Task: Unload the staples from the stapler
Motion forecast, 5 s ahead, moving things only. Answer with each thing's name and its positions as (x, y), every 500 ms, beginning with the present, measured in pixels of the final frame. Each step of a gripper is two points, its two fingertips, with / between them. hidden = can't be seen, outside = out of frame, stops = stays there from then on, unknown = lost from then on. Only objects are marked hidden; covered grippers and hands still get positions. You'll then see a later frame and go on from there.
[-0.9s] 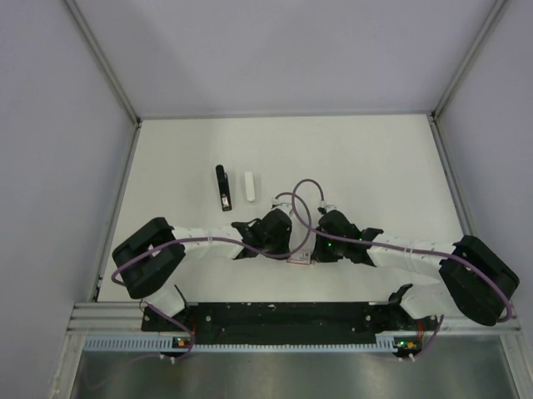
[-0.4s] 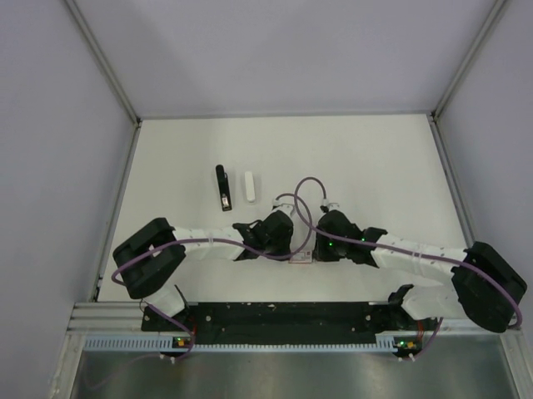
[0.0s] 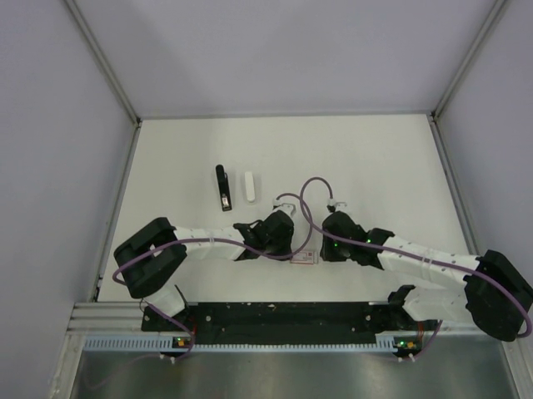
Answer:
robot's left gripper: (291, 255)/(291, 255) (292, 255)/(292, 255) (292, 256)/(292, 256) (292, 255)/(292, 255) (289, 254)/(289, 254) (288, 253)/(288, 253) (290, 255)/(290, 255) (291, 256)/(291, 256) (270, 242)/(284, 245) (244, 219)/(274, 223) (224, 209)/(256, 212)
robot's right gripper: (321, 254)/(325, 254) (323, 255)/(323, 255) (318, 254)/(319, 254) (315, 253)/(315, 253) (310, 252)/(310, 252) (308, 253)/(309, 253) (313, 257)/(314, 257) (318, 258)/(325, 258) (316, 239)/(336, 237) (317, 215)/(346, 210) (325, 204)/(357, 202)

